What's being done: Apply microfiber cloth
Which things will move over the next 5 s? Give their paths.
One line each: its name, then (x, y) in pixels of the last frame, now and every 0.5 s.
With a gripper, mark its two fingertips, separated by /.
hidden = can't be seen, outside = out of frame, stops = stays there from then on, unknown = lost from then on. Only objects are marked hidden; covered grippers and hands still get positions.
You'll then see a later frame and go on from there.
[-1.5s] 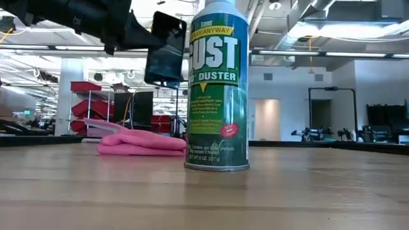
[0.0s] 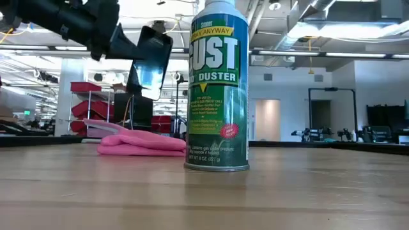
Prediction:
black smartphone: (150, 63) (144, 61) (139, 60) (138, 60) (138, 63) (138, 64) (138, 66) (137, 69) (136, 73) stops
pink microfiber cloth: (144, 144) (144, 144) (144, 144) (144, 144) (144, 144) (144, 144) (144, 144) (144, 144) (144, 144) (143, 144) (141, 136)
left gripper: (146, 56)/(142, 57) (141, 54)/(138, 55) (136, 53)/(133, 54) (135, 53)/(132, 54) (140, 57)/(136, 57) (139, 59)/(135, 60) (135, 61)/(132, 61) (135, 64)/(132, 65) (135, 67)/(131, 68) stops
right gripper: outside outside outside (188, 11)/(192, 13) (203, 45)/(207, 46) (195, 66)/(204, 68) (180, 81)/(195, 84) (174, 101)/(193, 103) (167, 121)/(191, 121) (162, 138)/(186, 138) (159, 135)/(169, 135)

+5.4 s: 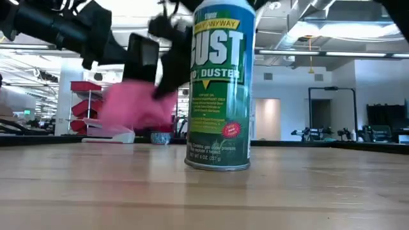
black smartphone: (140, 67) (144, 50) (147, 38) (148, 38) (145, 54) (144, 59) (144, 56) (143, 49) (142, 40) (140, 42) (139, 46)
pink microfiber cloth: (137, 105) (139, 71) (138, 59) (138, 51) (146, 51) (144, 43) (141, 38) (137, 41) (131, 46) (149, 71) (178, 62)
left gripper: (137, 59)/(134, 61) (142, 42)/(138, 44) (144, 30)/(141, 32) (144, 31)/(140, 32) (141, 46)/(137, 47) (141, 51)/(137, 52) (141, 48)/(137, 49) (140, 42)/(136, 43) (138, 33)/(135, 34) (139, 34)/(134, 35) (136, 40)/(133, 41)
right gripper: (153, 98)/(157, 99) (154, 64)/(158, 67) (154, 52)/(158, 55) (153, 43)/(158, 47) (158, 41)/(163, 45) (156, 34)/(161, 38) (153, 30)/(158, 34) (151, 34)/(155, 37) (146, 39)/(150, 41) (161, 63)/(166, 65) (192, 55)/(197, 57)

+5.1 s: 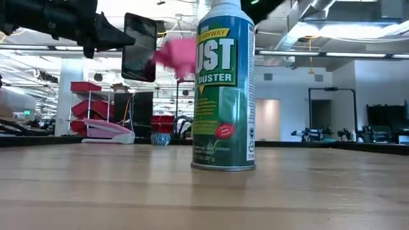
pink microfiber cloth: (184, 58) (239, 85) (276, 120) (285, 119) (284, 90) (285, 69) (292, 121) (301, 147) (303, 151) stops
right gripper: (199, 51)/(203, 54) (248, 77)/(253, 80) (285, 114)/(290, 117) (301, 113)/(304, 118) (304, 86)/(307, 92) (303, 65)/(305, 71) (299, 75)/(297, 82) (306, 50)/(295, 64) (323, 16)/(307, 34) (327, 25)/(318, 37) (320, 59)/(319, 63)

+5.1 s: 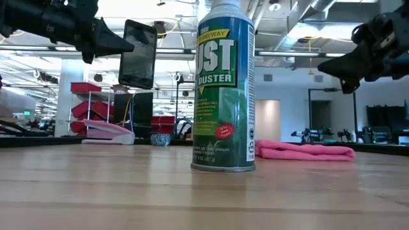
black smartphone: (138, 54) (132, 79) (114, 112) (94, 135) (81, 149) (84, 149) (96, 150) stops
left gripper: (134, 48)/(132, 49) (129, 68)/(126, 69) (113, 101)/(107, 105) (98, 126)/(88, 134) (90, 139)/(77, 144) (93, 139)/(74, 145) (104, 119)/(88, 118) (91, 60)/(81, 60) (73, 24)/(67, 23) (45, 25)/(42, 15) (57, 31)/(53, 20)
right gripper: (318, 66)/(318, 69) (318, 66)/(319, 68) (318, 66)/(319, 68) (318, 67)/(318, 69) (317, 72)/(318, 74) (317, 72)/(318, 74) (317, 72)/(318, 74) (317, 74)/(317, 77) (317, 76)/(318, 79) (319, 78)/(320, 80) (321, 76)/(321, 79)

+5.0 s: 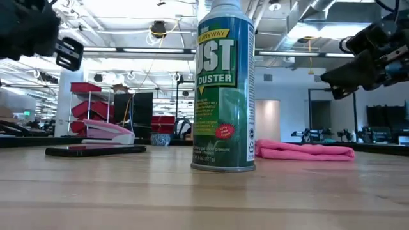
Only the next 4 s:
left gripper: (57, 31)/(53, 20) (82, 44)/(72, 43) (85, 46)/(77, 46) (87, 47)/(81, 48) (102, 54)/(97, 55) (101, 57)/(97, 58) stops
right gripper: (321, 76)/(321, 79) (313, 65)/(314, 68) (321, 39)/(322, 42) (328, 52)/(328, 54) (326, 60)/(327, 63) stops

